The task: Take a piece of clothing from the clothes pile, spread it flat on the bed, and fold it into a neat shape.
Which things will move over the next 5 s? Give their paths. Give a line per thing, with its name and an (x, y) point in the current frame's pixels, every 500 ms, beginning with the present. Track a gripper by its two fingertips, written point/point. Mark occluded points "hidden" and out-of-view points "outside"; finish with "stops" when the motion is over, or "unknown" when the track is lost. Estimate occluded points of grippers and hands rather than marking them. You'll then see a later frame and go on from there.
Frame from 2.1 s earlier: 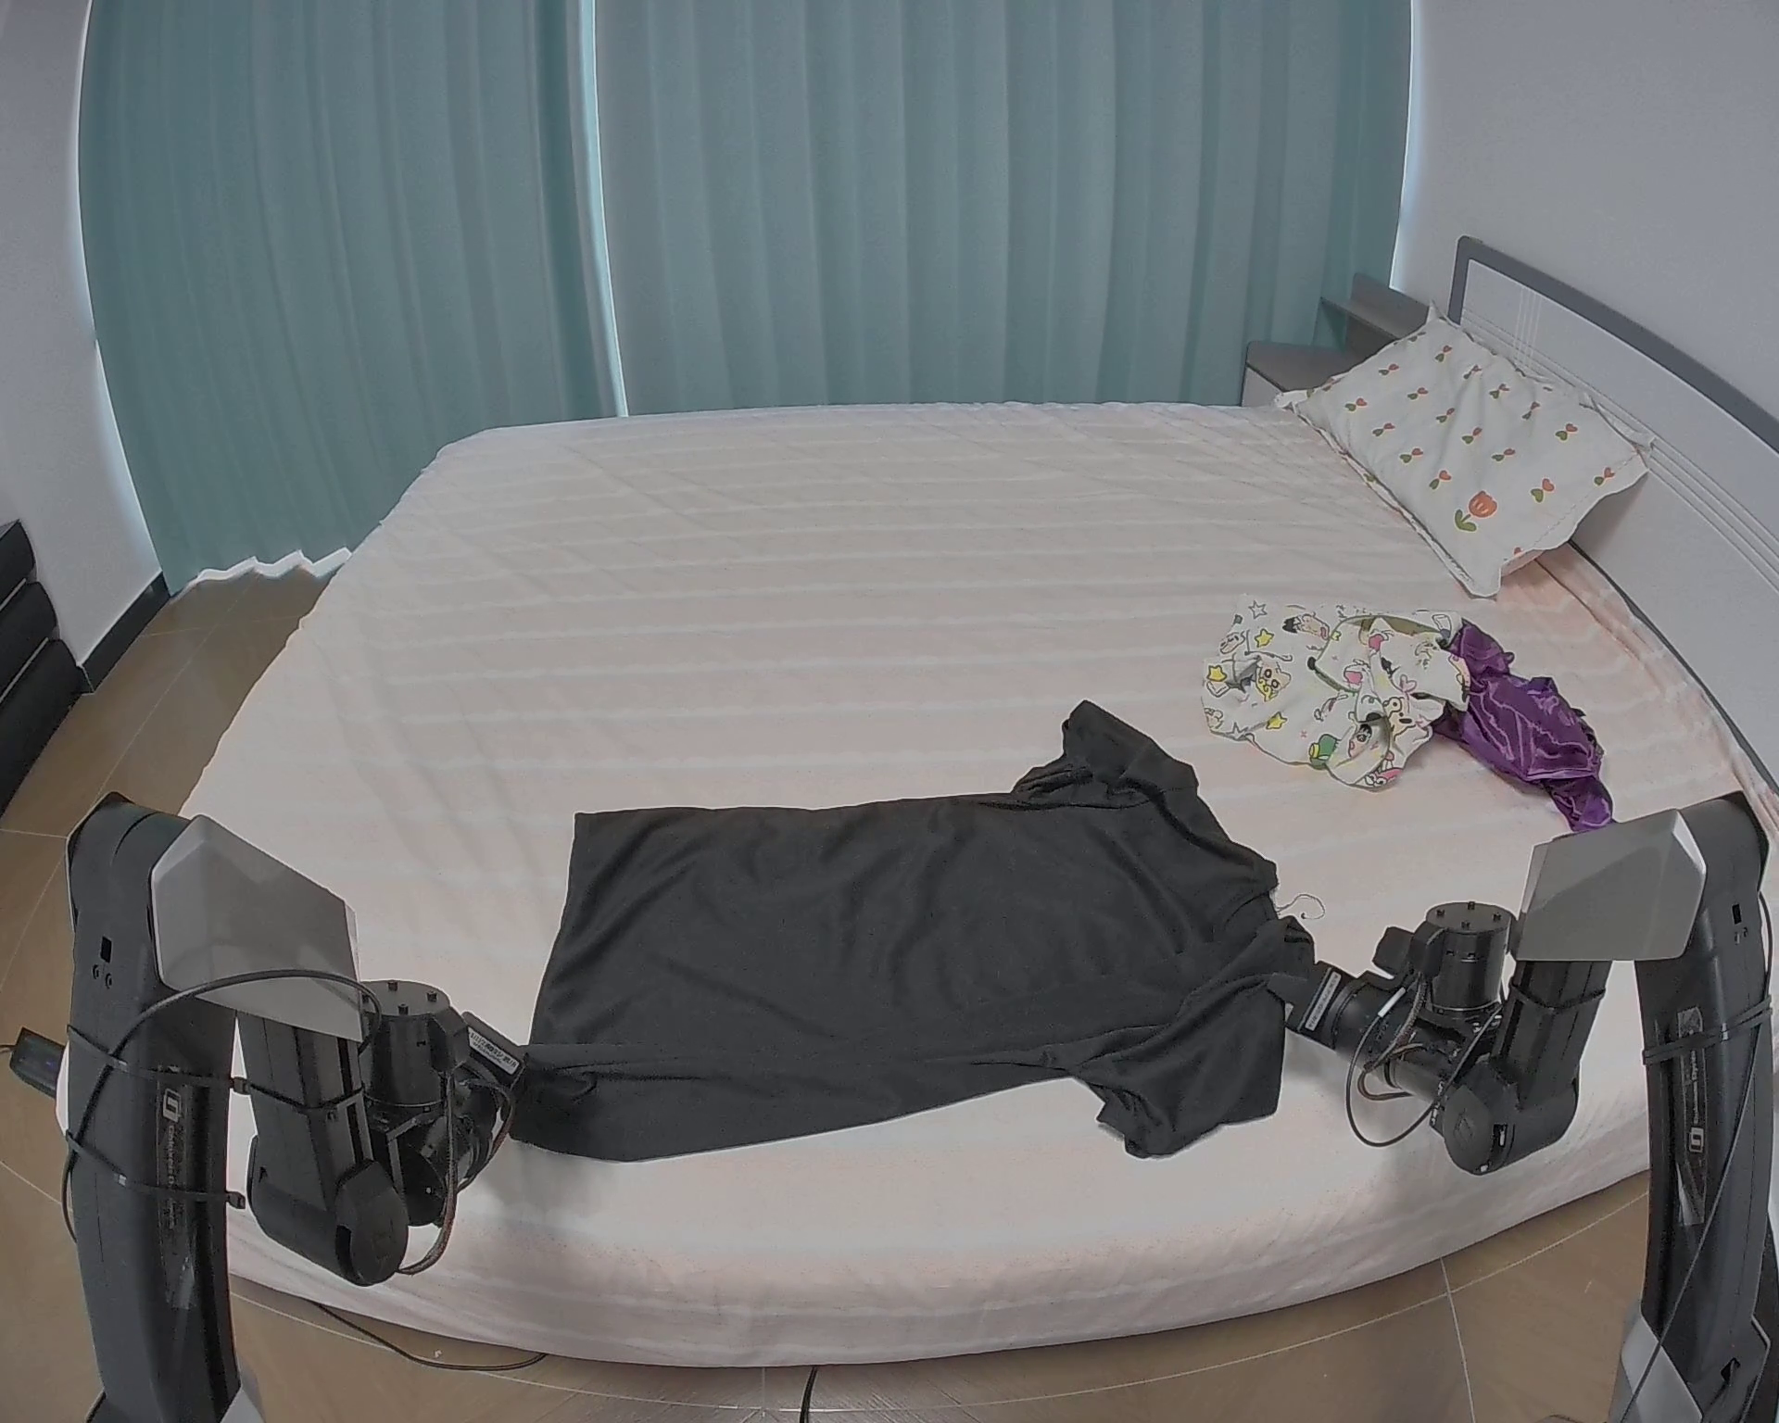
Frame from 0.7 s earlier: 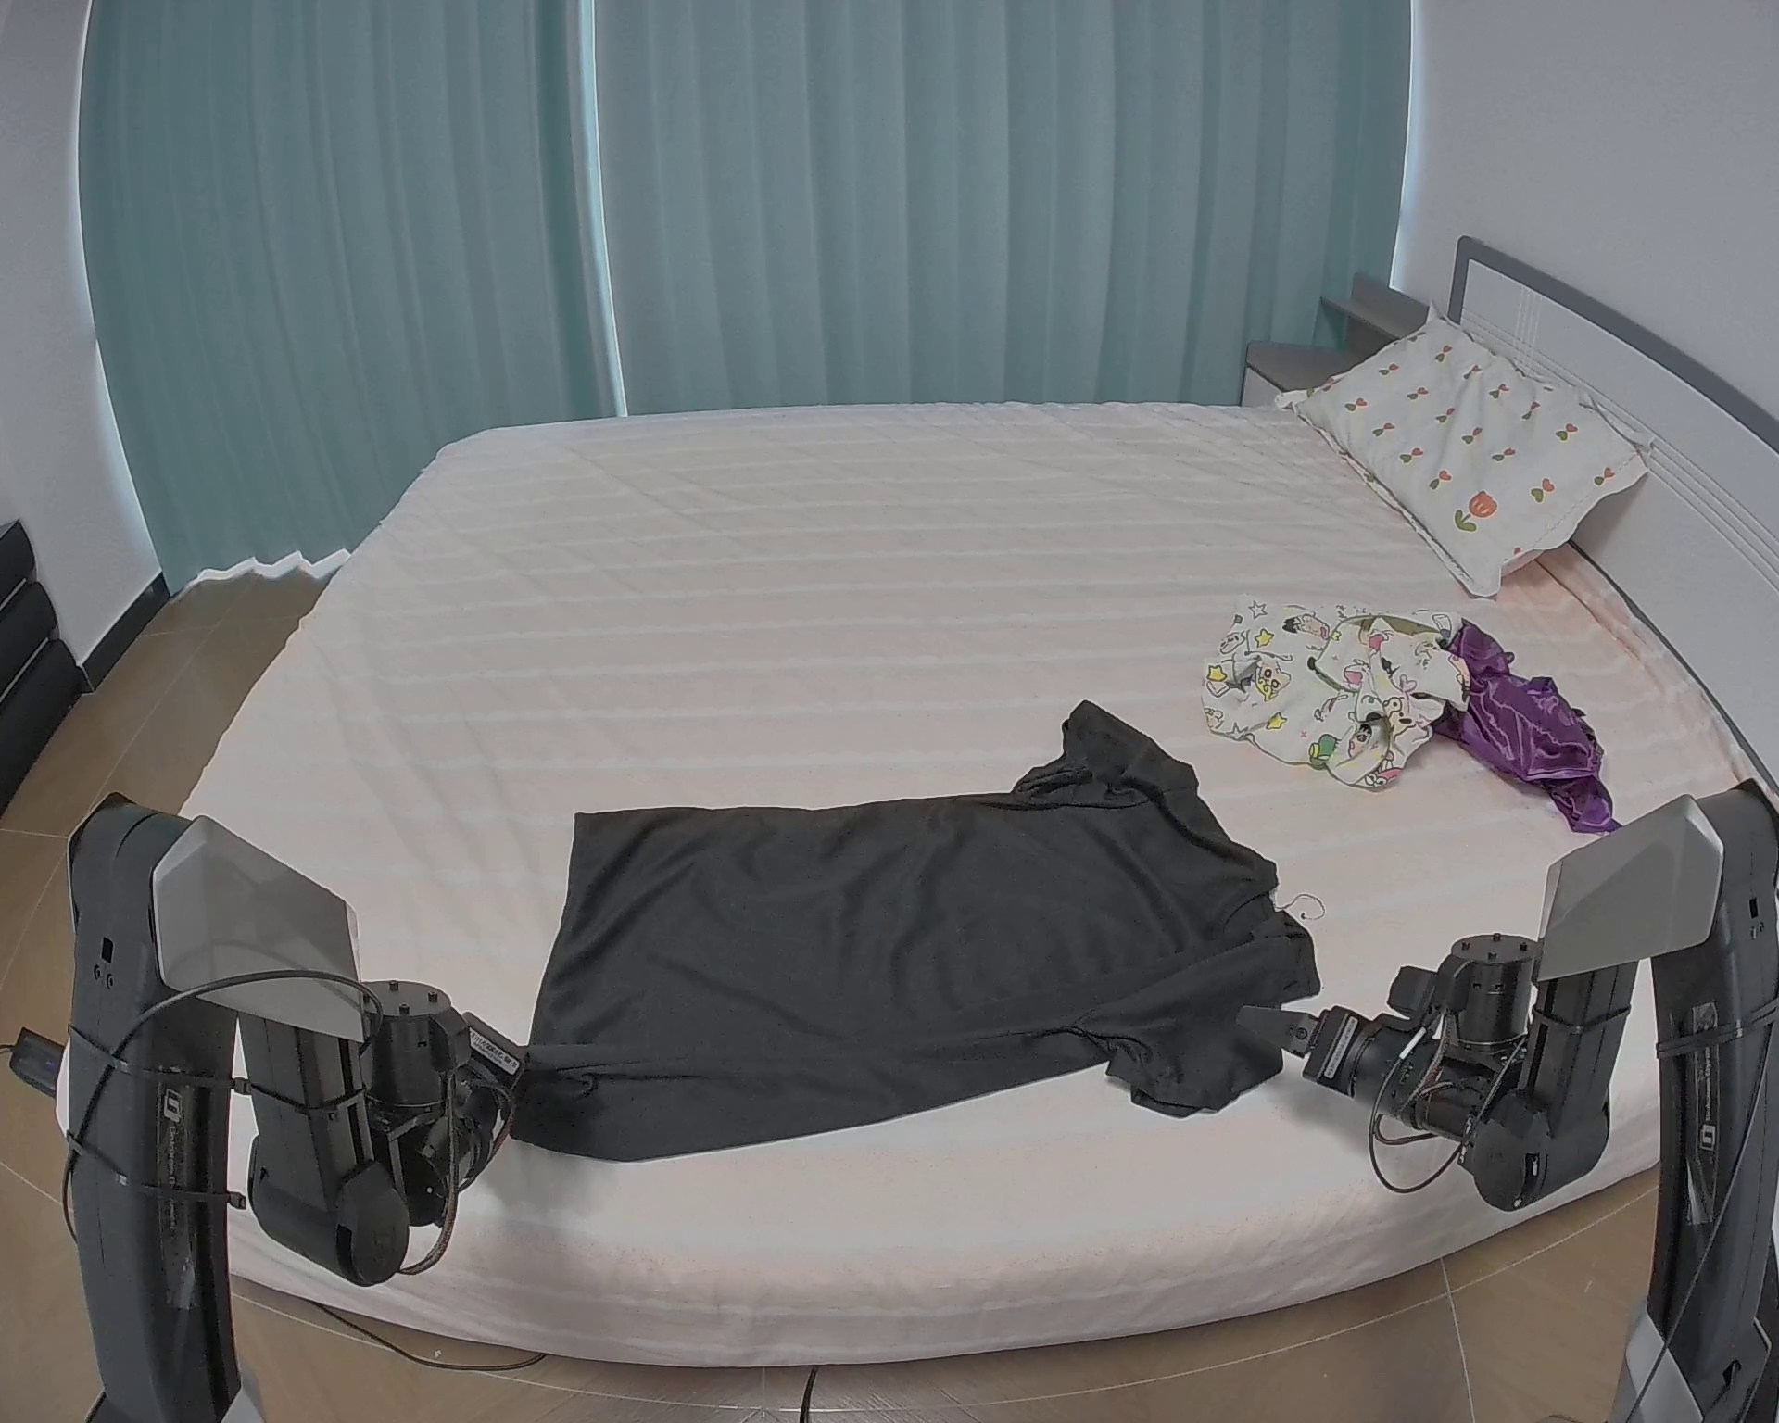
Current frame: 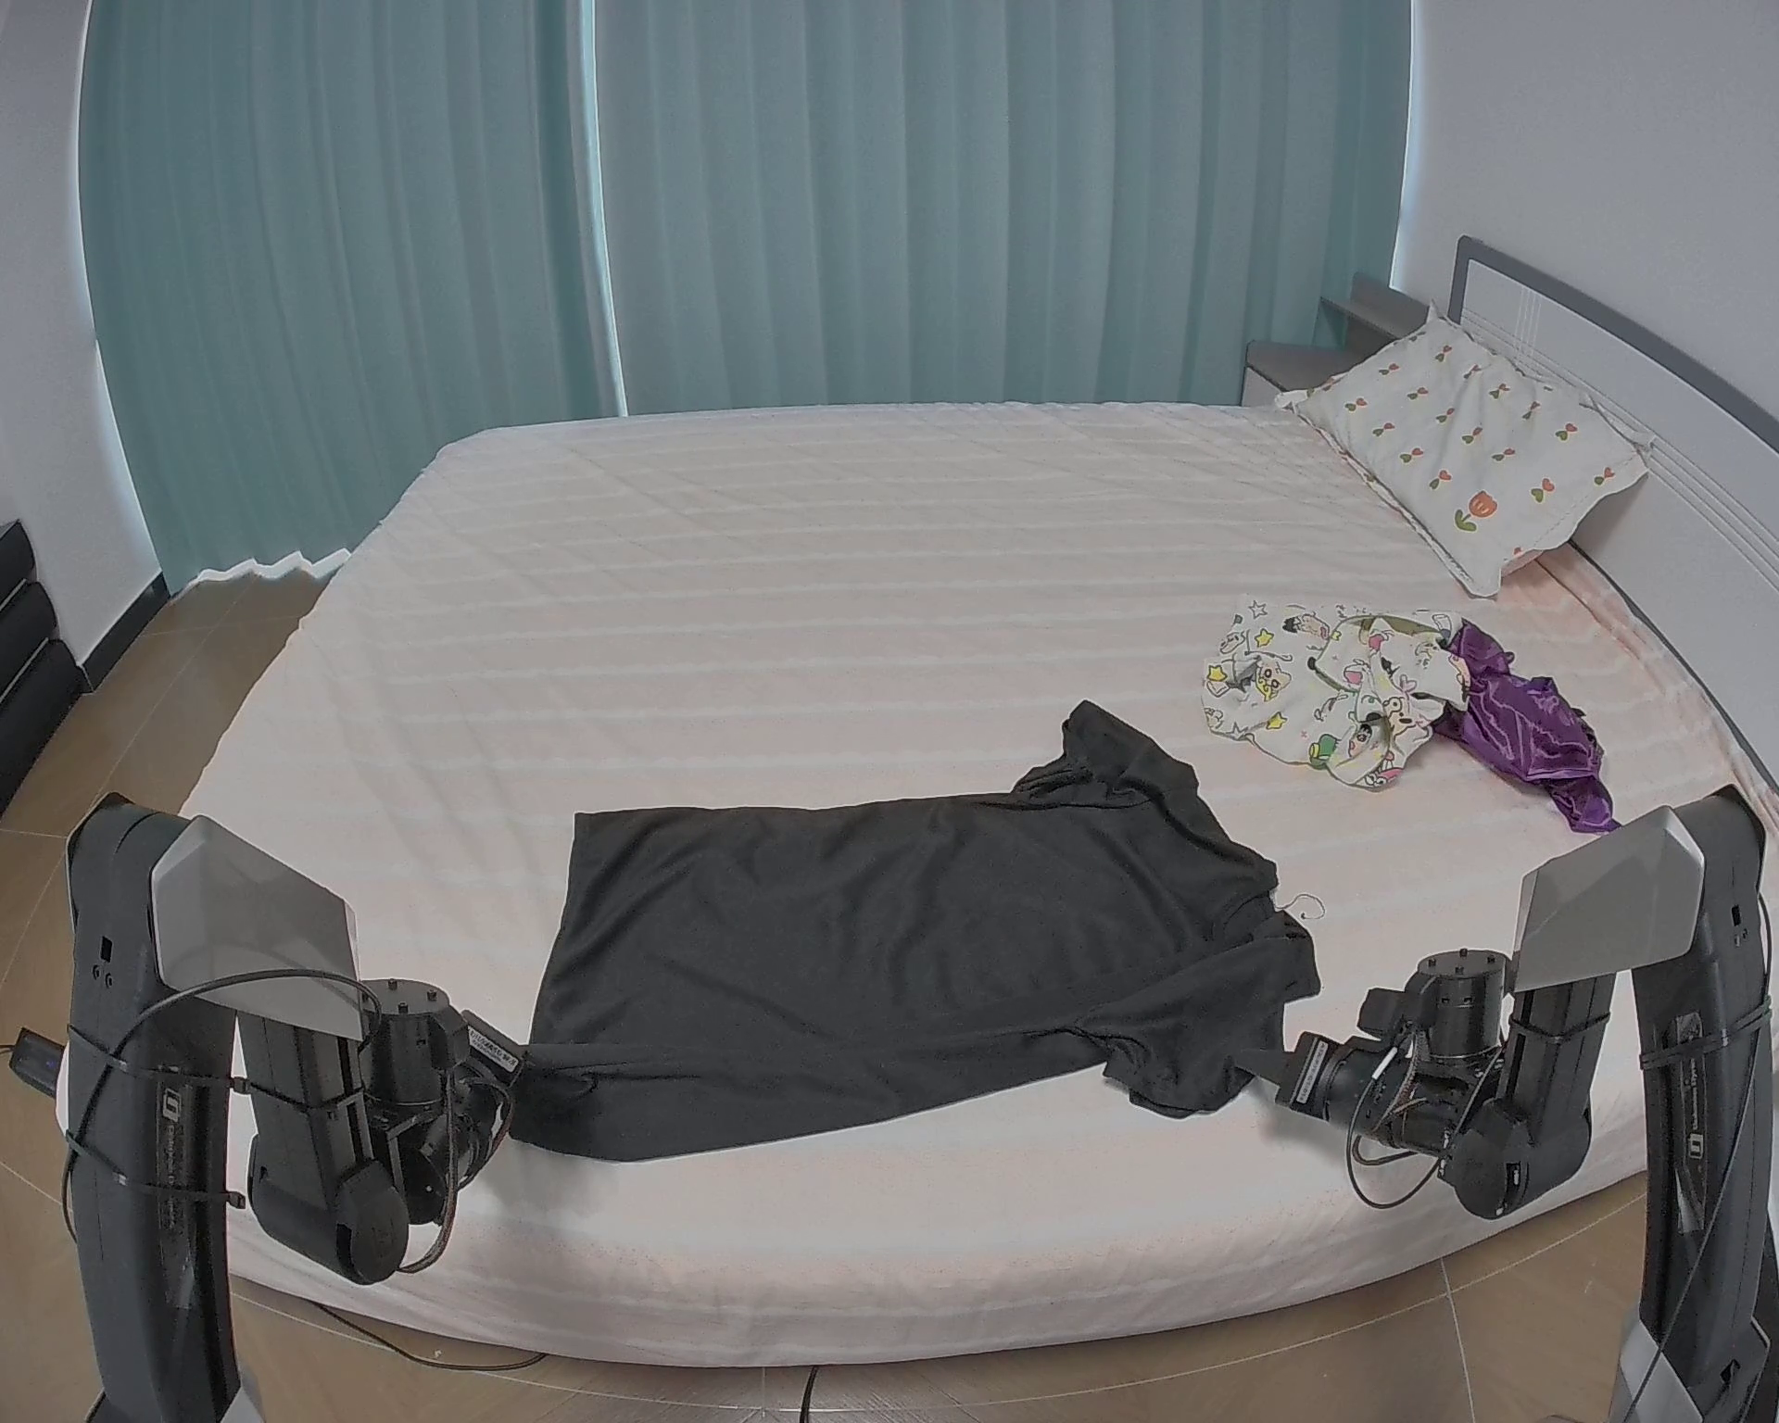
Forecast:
black T-shirt: (931, 953) (931, 953) (936, 960) (939, 970) (939, 973) (939, 973) (939, 975) (934, 984) (931, 997) (933, 1022) (934, 1043)
robot's left gripper: (491, 1051)/(494, 1046) (478, 1036)/(481, 1031) (478, 1016)/(483, 1012) (491, 1046)/(585, 998) (523, 1024)/(618, 982) (518, 1034)/(615, 1006) (536, 1035)/(541, 1034) (500, 1077)/(507, 1076) (473, 1170)/(480, 1169) (475, 1234)/(482, 1234) (485, 1282)/(492, 1282)
robot's right gripper: (1243, 1053)/(1265, 1062) (1260, 1065)/(1264, 1067) (1306, 1077)/(1310, 1079) (1304, 1145)/(1308, 1146) (1297, 1157)/(1301, 1159) (1296, 1160)/(1300, 1161) (1297, 1160)/(1301, 1162) (1312, 1167)/(1316, 1168) (1325, 1185)/(1329, 1187) (1332, 1227)/(1337, 1227) (1339, 1244)/(1344, 1244)

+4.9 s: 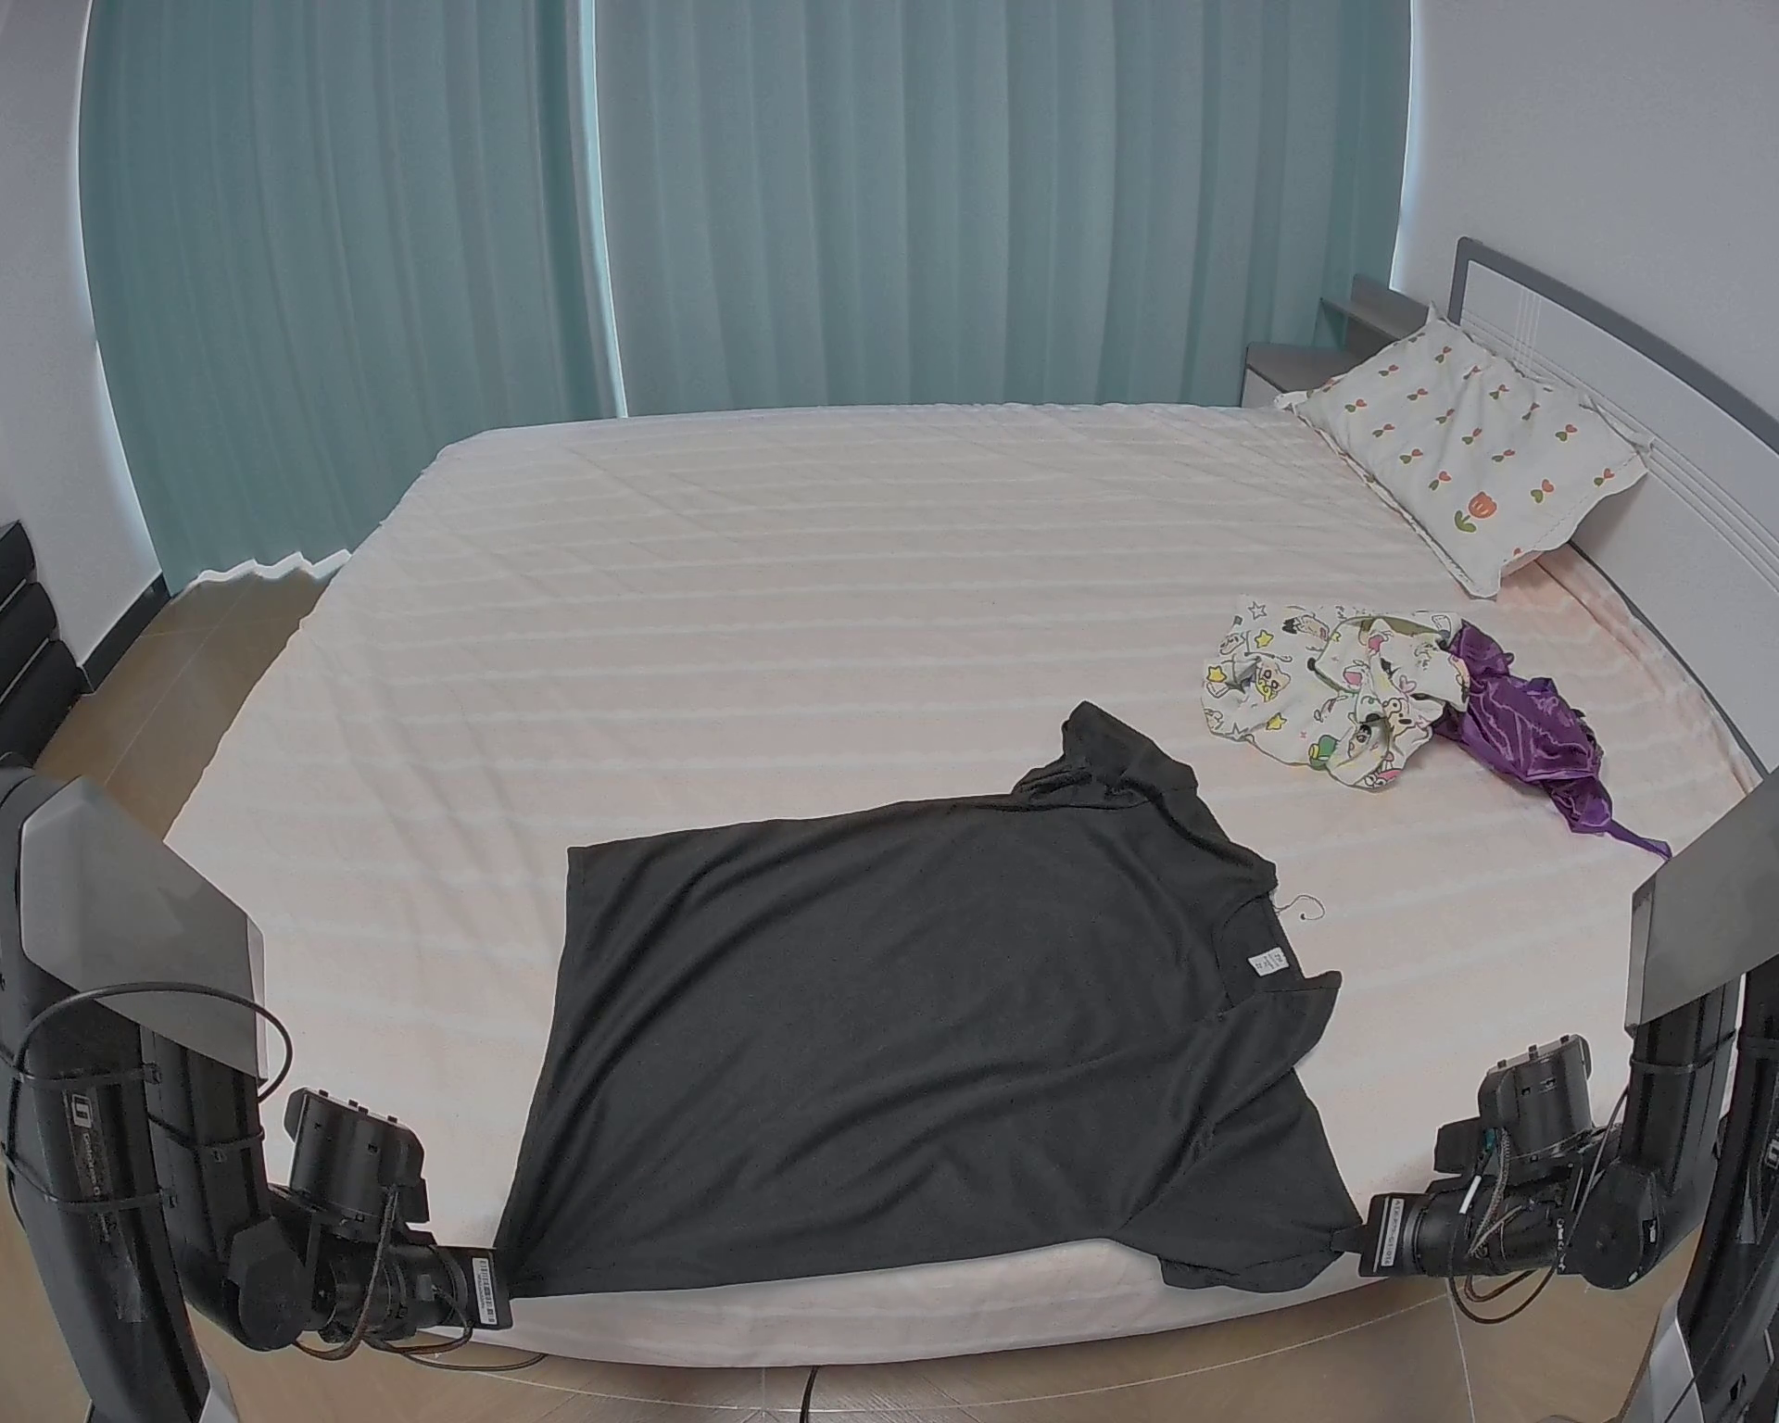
black T-shirt: (934, 1042) (934, 1045) (934, 1045) (934, 1045) (934, 1045) (936, 1087) (938, 1127) (939, 1163) (939, 1187) (939, 1209) (939, 1209)
robot's left gripper: (483, 1282)/(491, 1283) (443, 1274)/(544, 1278) (441, 1196)/(549, 1167) (454, 1134)/(555, 1090) (474, 1124)/(563, 1059) (488, 1125)/(574, 1056) (493, 1124)/(580, 1055) (504, 1132)/(587, 1057) (508, 1114)/(591, 1039) (520, 999)/(605, 927) (515, 1011)/(609, 960)
robot's right gripper: (1338, 1241)/(1343, 1241) (1295, 1239)/(1386, 1242) (1331, 1111)/(1412, 1140) (1347, 1080)/(1422, 1118) (1344, 1084)/(1420, 1123) (1337, 1090)/(1414, 1127) (1335, 1092)/(1412, 1129) (1326, 1100)/(1405, 1136) stops

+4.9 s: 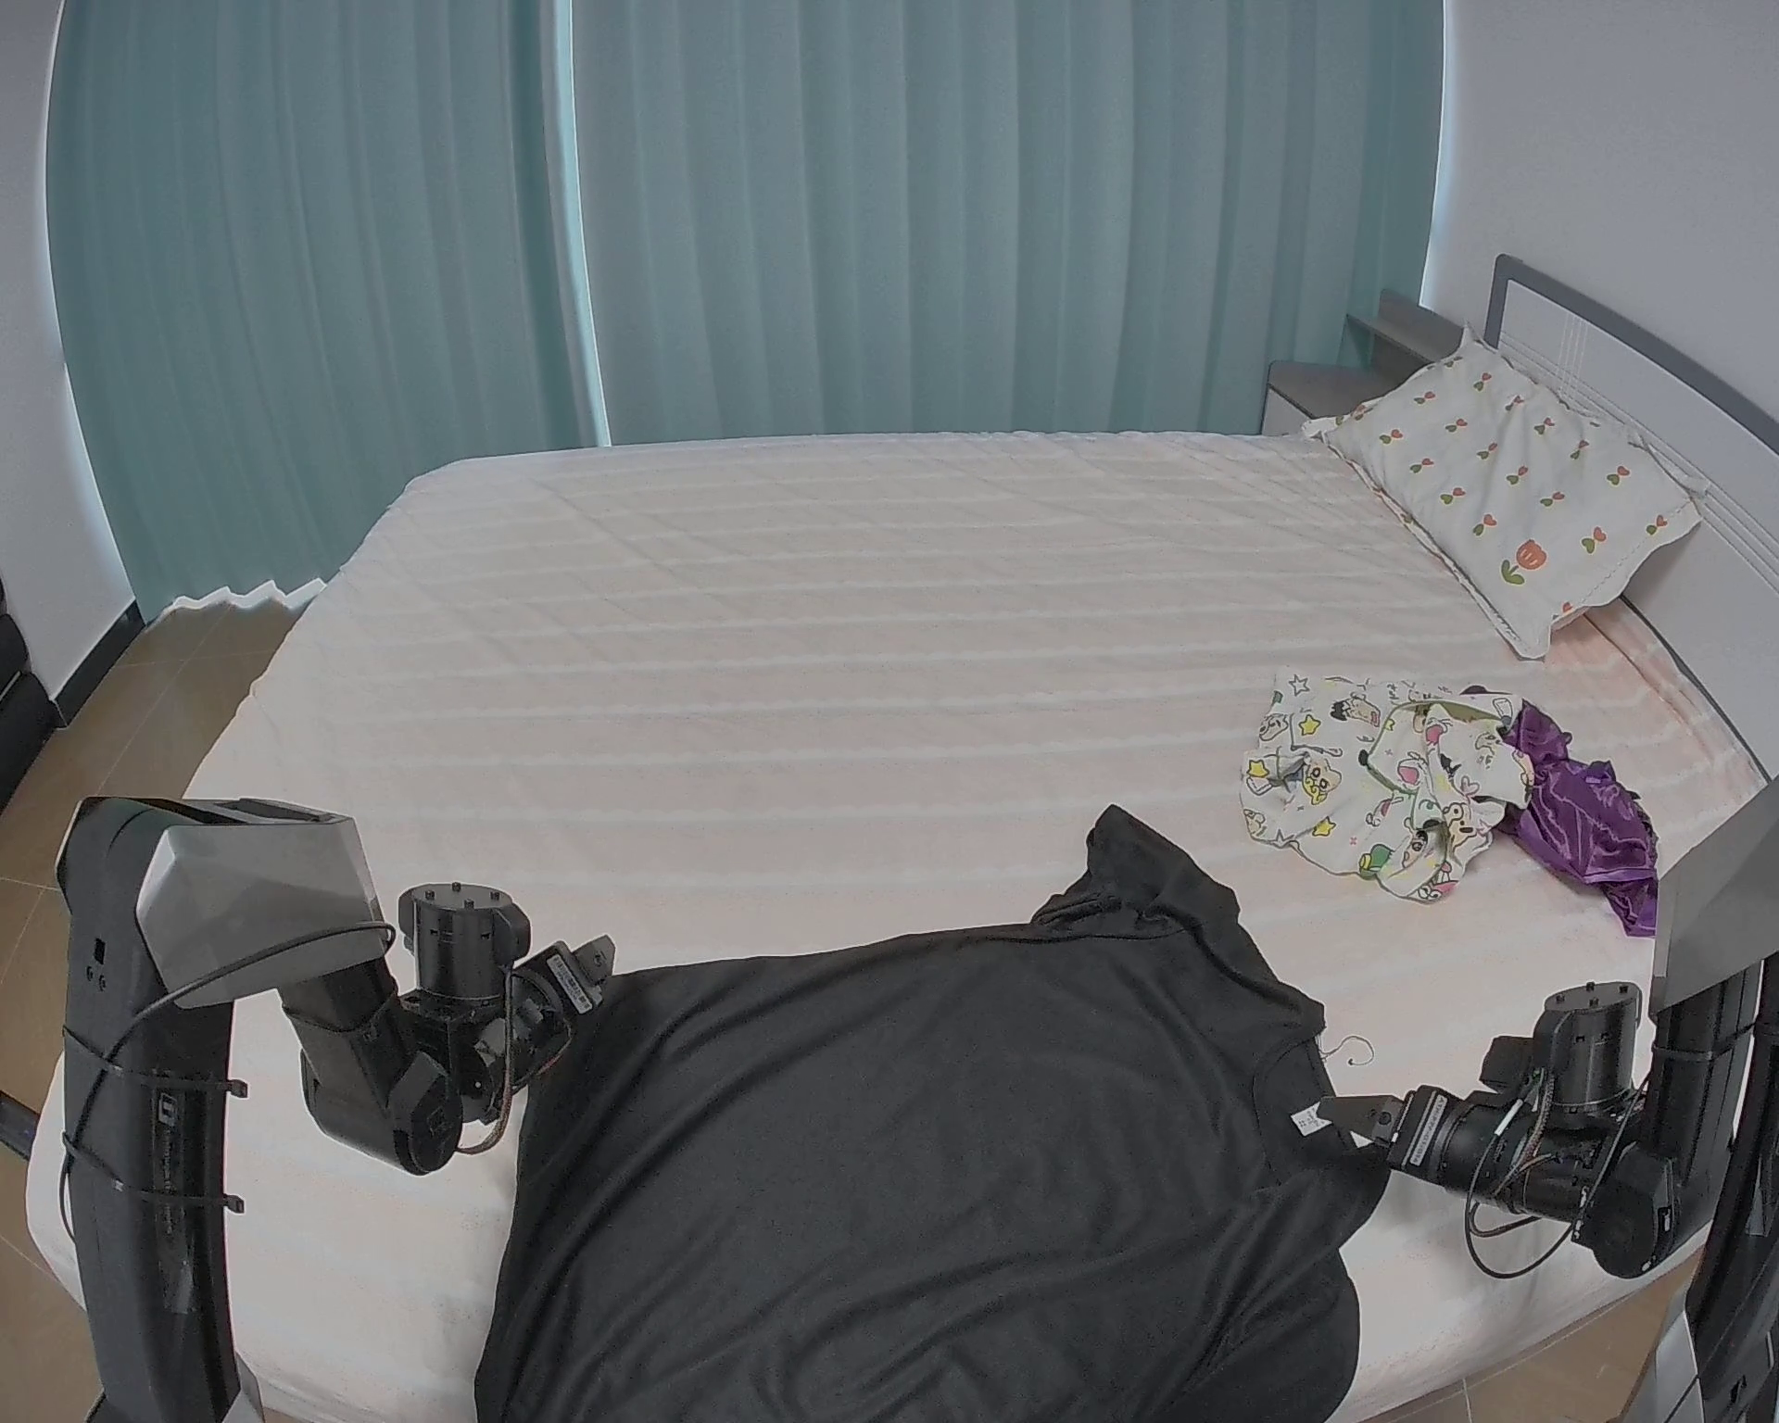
robot's left gripper: (512, 1000)/(605, 945) (533, 1027)/(609, 987) (562, 974)/(567, 971) (519, 917)/(524, 913) (475, 944)/(546, 889) (493, 987)/(559, 910) (502, 1010)/(562, 925) stops
robot's right gripper: (1325, 1104)/(1404, 1140) (1318, 1112)/(1398, 1146) (1316, 1116)/(1396, 1150) (1328, 1098)/(1406, 1134) (1316, 971)/(1382, 1028) (1188, 884)/(1263, 949) (1116, 870)/(1196, 935) (1054, 845)/(1137, 908) (1031, 851)/(1113, 908) (1062, 835)/(1067, 838) (1045, 799)/(1053, 804)

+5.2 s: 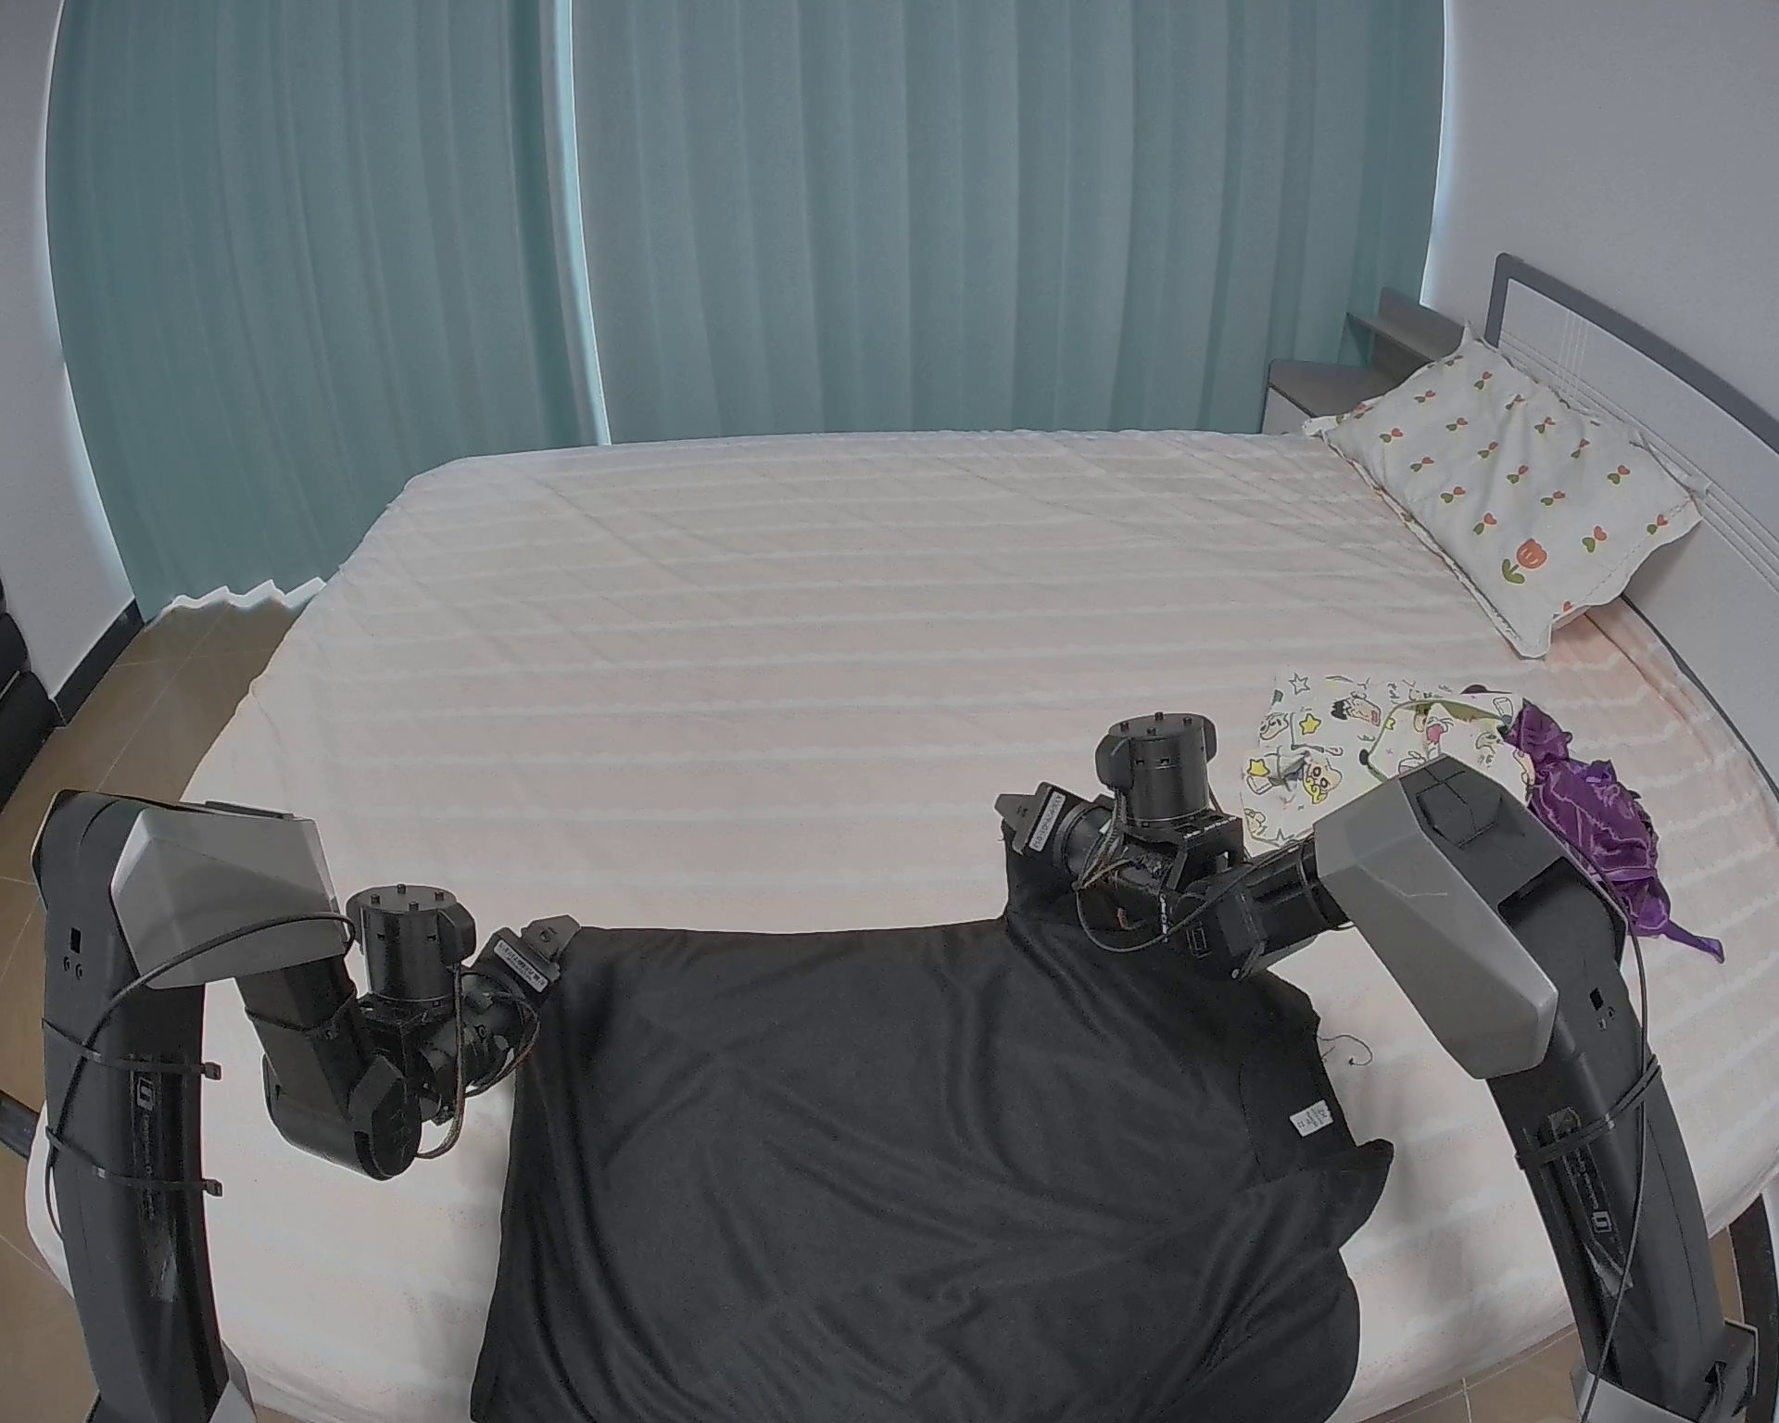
black T-shirt: (928, 1195) (928, 1195) (928, 1195) (928, 1195) (936, 1188) (939, 1186) (939, 1187) (941, 1151) (944, 1090) (947, 1030) (948, 997)
robot's left gripper: (511, 1011)/(571, 927) (511, 1010)/(571, 925) (511, 1011)/(572, 927) (513, 1011)/(574, 927) (512, 1010)/(573, 926) (513, 1010)/(574, 926) (512, 997)/(573, 913) (522, 1008)/(593, 934) (541, 1029)/(626, 962) (524, 1160)/(611, 1092) (531, 1215)/(627, 1155)
robot's right gripper: (1009, 799)/(1073, 829) (1081, 791)/(1168, 841) (1120, 825)/(1203, 875) (1165, 849)/(1173, 854) (1225, 750)/(1229, 753) (1197, 758)/(1248, 802) (1203, 812)/(1279, 871) (1259, 921)/(1339, 983) (1323, 990)/(1387, 1062) (1316, 1053)/(1375, 1125) (1314, 1081)/(1375, 1152)

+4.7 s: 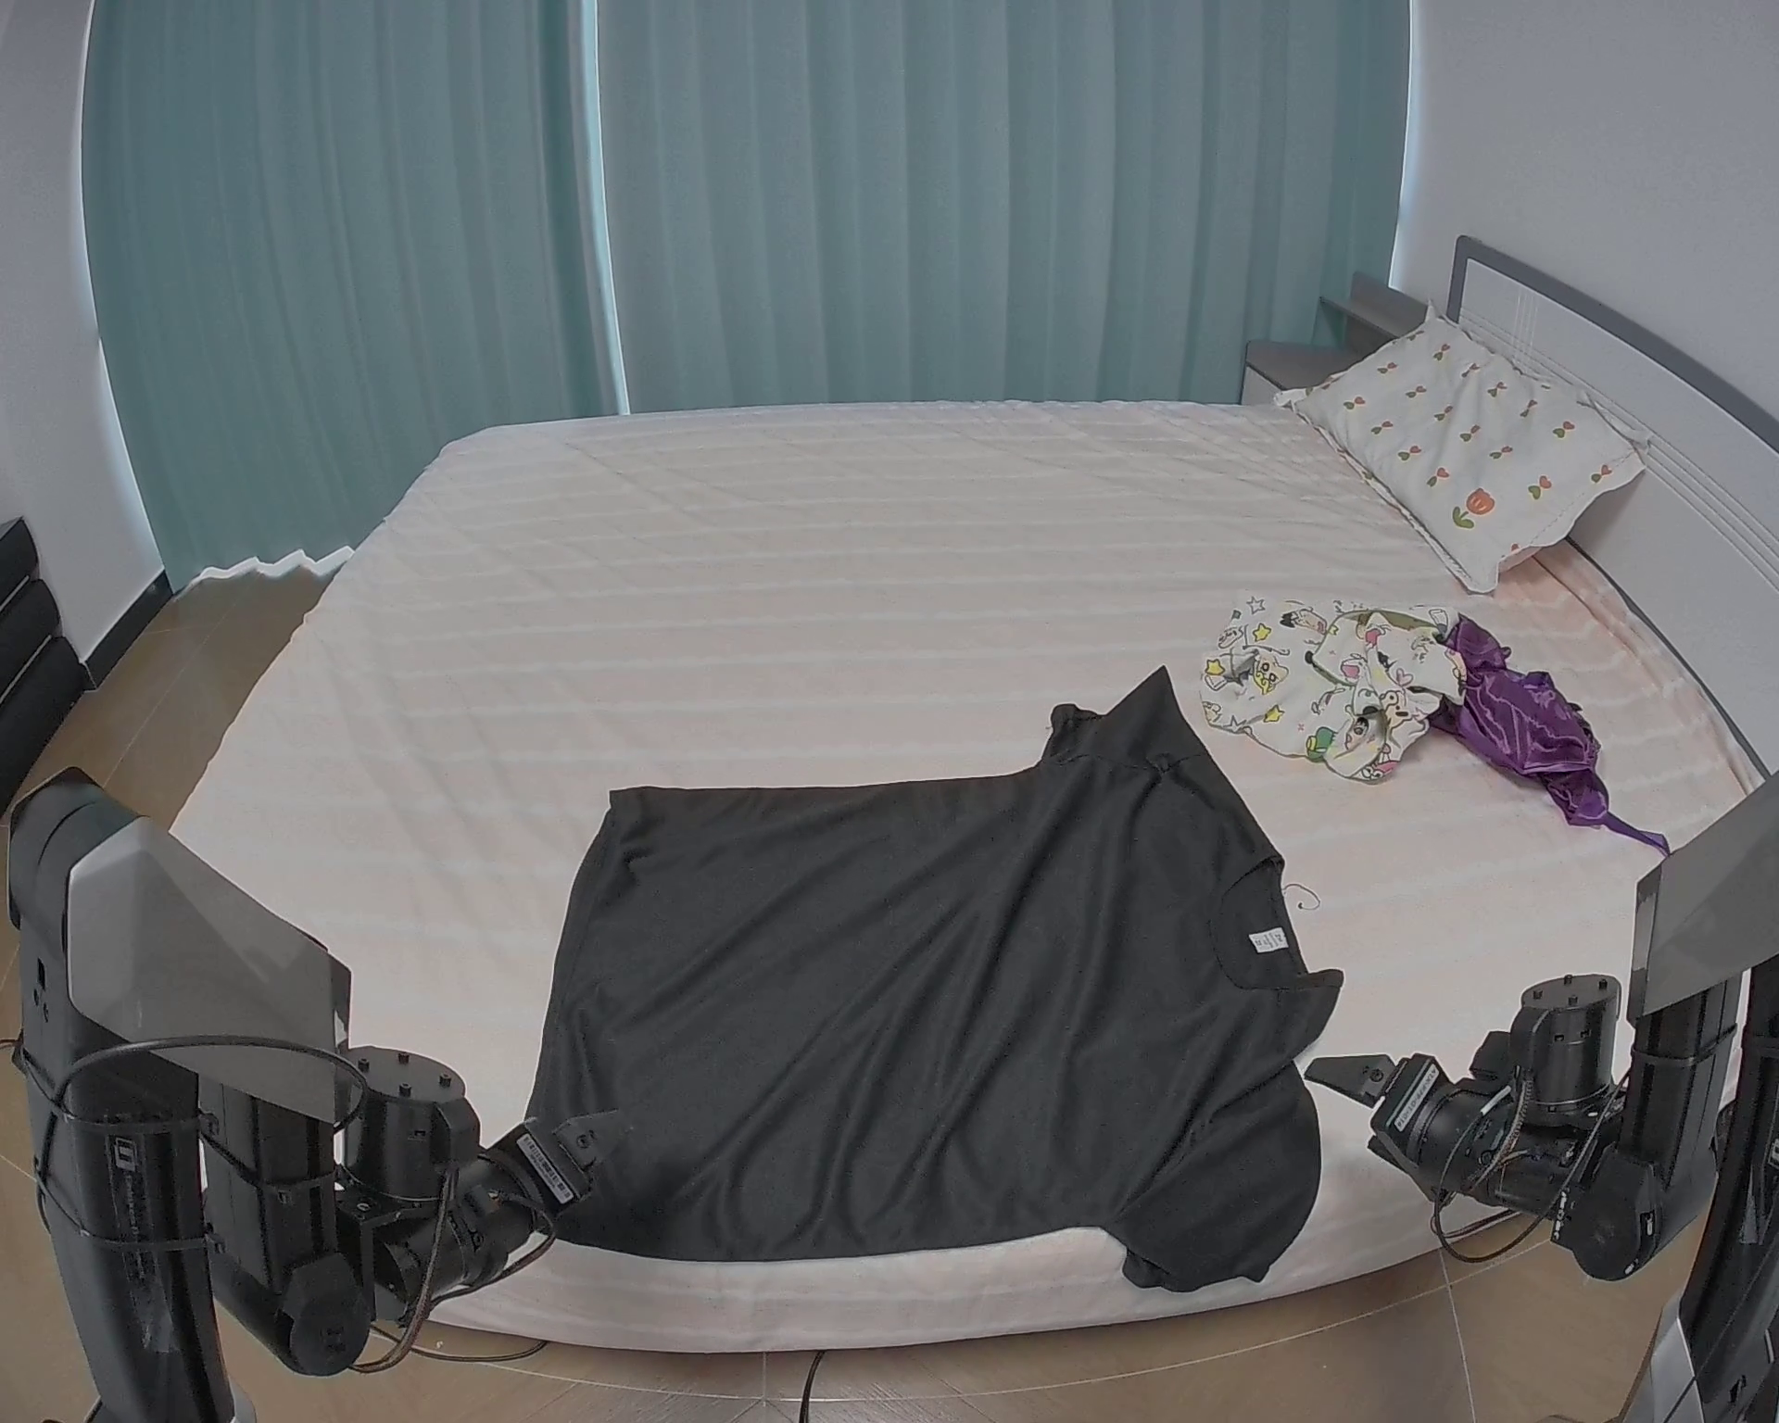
robot's left gripper: (528, 1187)/(618, 1122) (530, 1223)/(627, 1166) (533, 1222)/(636, 1170) (517, 1196)/(615, 1141) (534, 1172)/(540, 1168) (543, 1180)/(549, 1176) (551, 1199)/(557, 1196) (551, 1199)/(556, 1195) (551, 1199)/(557, 1196) (553, 1211)/(559, 1208) (548, 1251)/(555, 1248)
robot's right gripper: (1314, 1068)/(1374, 1140) (1314, 1084)/(1375, 1155) (1313, 1087)/(1375, 1158) (1313, 1086)/(1375, 1157) (1314, 1089)/(1377, 1158) (1288, 1071)/(1367, 1114) (1251, 1041)/(1327, 1085) (1255, 1062)/(1308, 1084) (1318, 1110)/(1322, 1112) (1379, 1130)/(1383, 1131) (1401, 1159)/(1406, 1159)

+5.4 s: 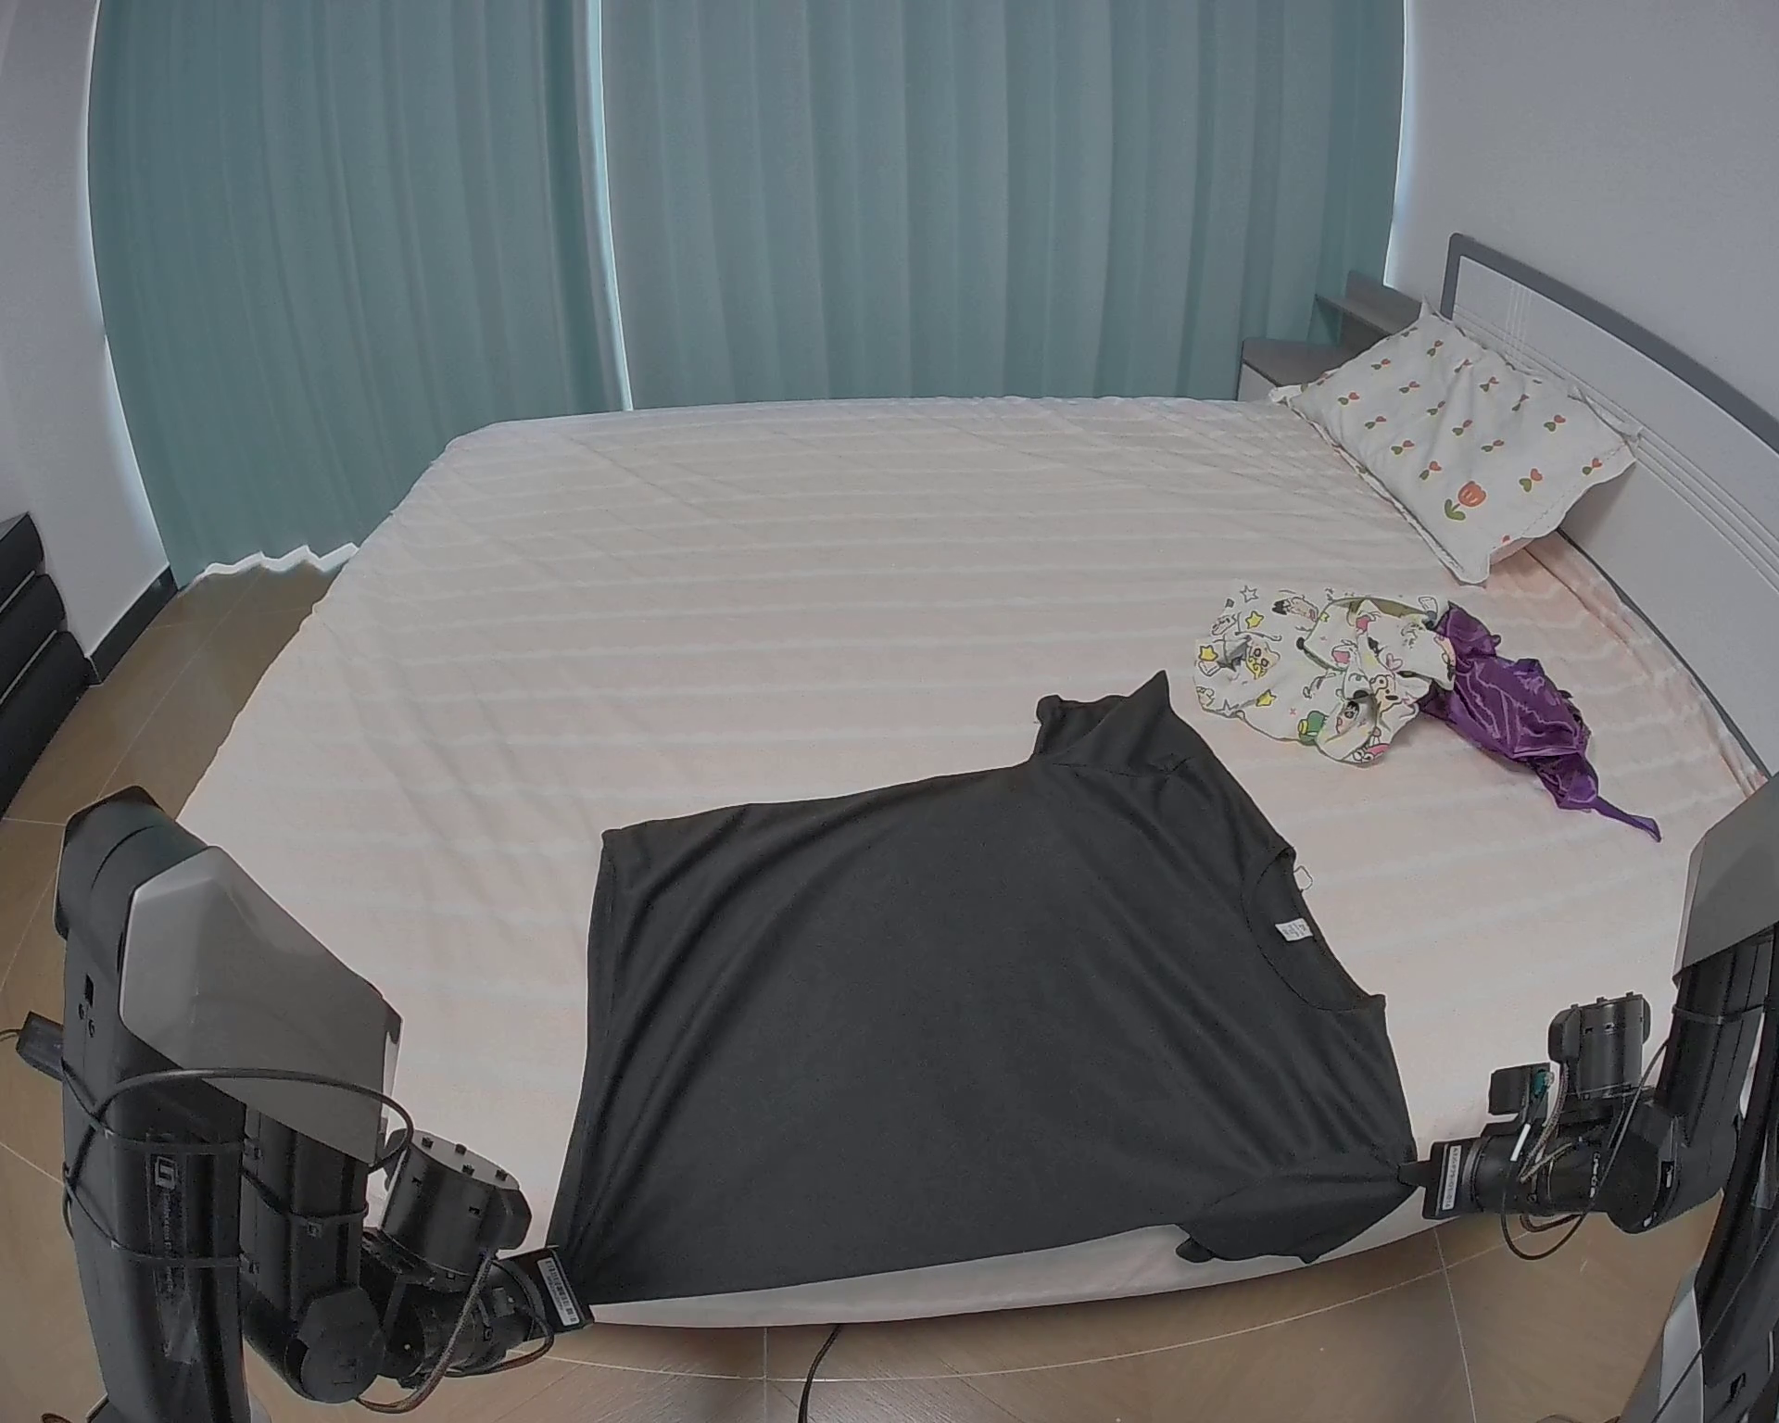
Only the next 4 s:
black T-shirt: (973, 1017) (978, 996) (982, 976) (980, 959) stops
robot's left gripper: (551, 1289)/(558, 1287) (556, 1282)/(563, 1280) (527, 1130)/(533, 1126) (535, 1050)/(540, 1046) (527, 984)/(531, 979) (510, 1001)/(515, 997) (492, 1088)/(498, 1084) (488, 1139)/(495, 1135) (513, 1052)/(519, 1048)
robot's right gripper: (1408, 1170)/(1413, 1169) (1407, 1160)/(1412, 1159) (1412, 1028)/(1416, 1029) (1392, 949)/(1396, 949) (1341, 884)/(1346, 885) (1349, 912)/(1354, 913) (1407, 976)/(1410, 977) (1425, 1004)/(1429, 1005) (1399, 944)/(1403, 945)

